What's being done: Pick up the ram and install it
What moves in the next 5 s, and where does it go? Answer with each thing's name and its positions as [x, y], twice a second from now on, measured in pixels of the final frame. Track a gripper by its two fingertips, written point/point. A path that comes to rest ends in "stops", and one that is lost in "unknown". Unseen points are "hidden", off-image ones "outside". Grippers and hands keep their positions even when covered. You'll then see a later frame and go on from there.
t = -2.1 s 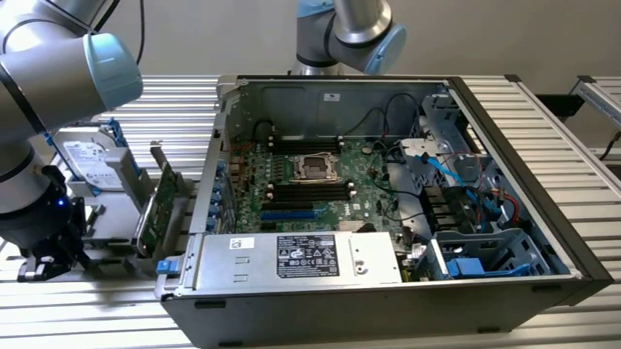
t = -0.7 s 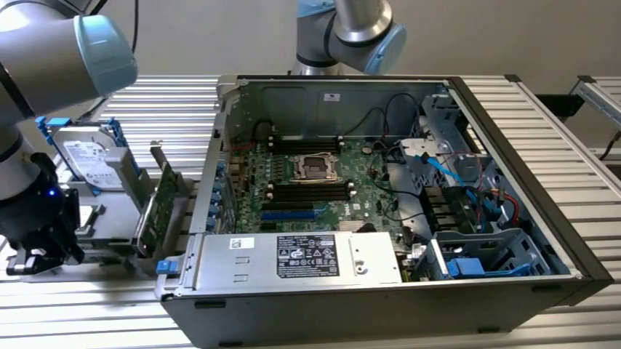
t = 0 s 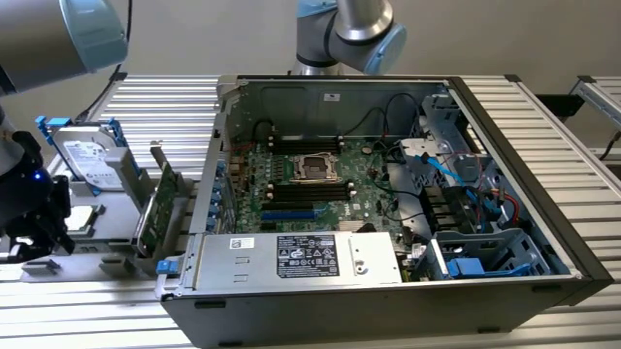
green RAM stick: [58, 248] [52, 239] [52, 229] [62, 218] [73, 205] [84, 193] [92, 183] [100, 176] [118, 174] [134, 174] [148, 173]
gripper: [65, 251]/[64, 253] [58, 242]/[57, 245] [63, 231]/[62, 234] [72, 220]/[71, 222] [82, 207]/[80, 210] [91, 195]/[89, 197] [100, 183]/[99, 185] [112, 176]/[111, 179] [128, 176]/[127, 178] [143, 175]/[142, 178] [158, 174]/[157, 177]

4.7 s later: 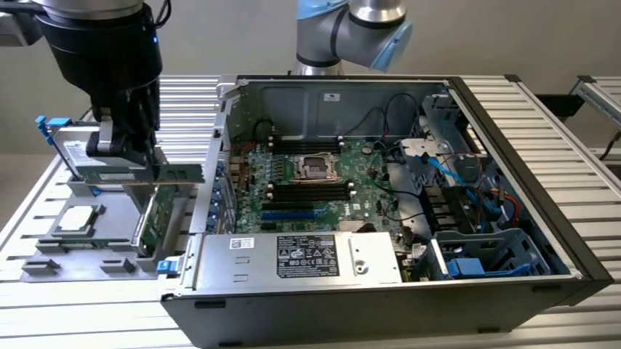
green RAM stick: [140, 174] [154, 173] [168, 169] [181, 163] [194, 157] [206, 151] [215, 146] [225, 141] [235, 136] [244, 131] [259, 128]
gripper: [149, 175]/[148, 177] [164, 173]/[163, 176] [177, 171]/[176, 173] [190, 165]/[190, 167] [203, 158]/[202, 160] [213, 152]/[212, 154] [222, 147]/[221, 149] [230, 141]/[230, 143] [240, 136]/[240, 138] [251, 132]/[251, 134] [265, 128]/[265, 130]

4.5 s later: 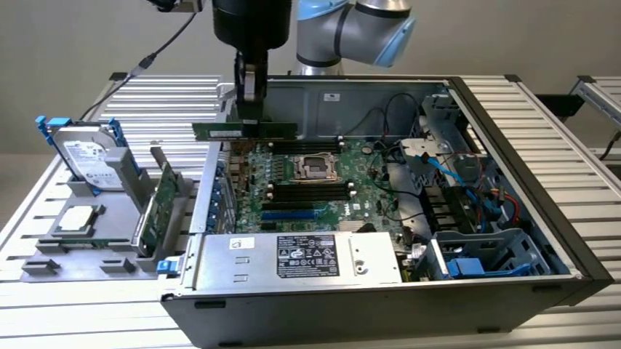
green RAM stick: [244, 131] [259, 128] [274, 125] [289, 121] [300, 117] [309, 112] [314, 110] [318, 108] stops
gripper: [251, 132]/[251, 134] [265, 128]/[265, 130] [280, 125]/[280, 127] [294, 122]/[294, 123] [305, 117]/[305, 118] [313, 112]/[313, 114] [318, 109]/[319, 111] stops

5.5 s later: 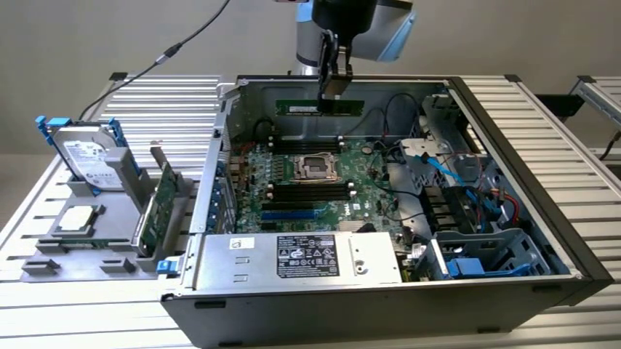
green RAM stick: [320, 108] [320, 109] [319, 116] [319, 125] [318, 134] [317, 141] [316, 148] [315, 155] [314, 163] [314, 167] [314, 171]
gripper: [323, 107]/[323, 109] [323, 109]/[323, 110] [322, 116]/[322, 117] [323, 126]/[323, 127] [323, 136]/[323, 137] [322, 142]/[322, 144] [320, 149]/[320, 151] [319, 154]/[320, 155] [318, 164]/[319, 166] [318, 168]/[318, 169] [318, 172]/[318, 173]

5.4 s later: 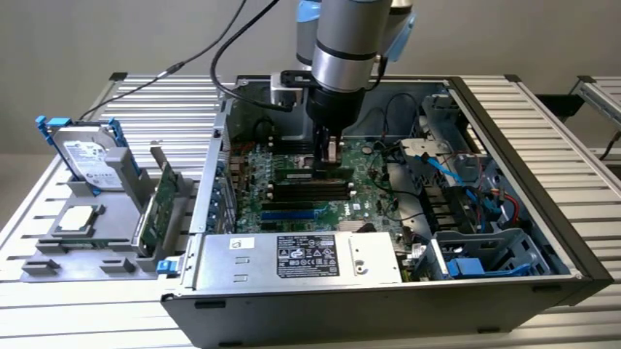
green RAM stick: [313, 174] [313, 179] [312, 182] [311, 186] stops
gripper: [317, 175]/[318, 176] [317, 178]/[317, 180] [317, 182]/[317, 184] [317, 185]/[317, 187] stops

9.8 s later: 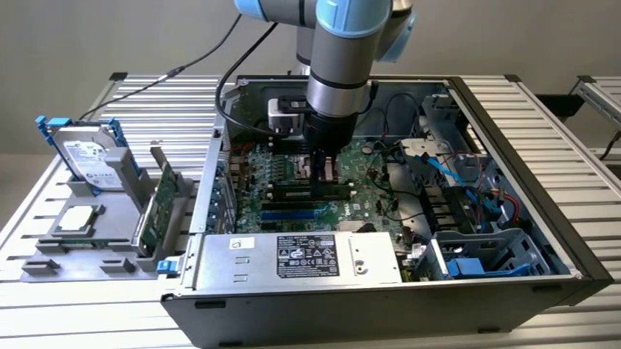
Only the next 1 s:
gripper: [315, 186]/[316, 196] [315, 180]/[317, 195] [315, 173]/[317, 188]

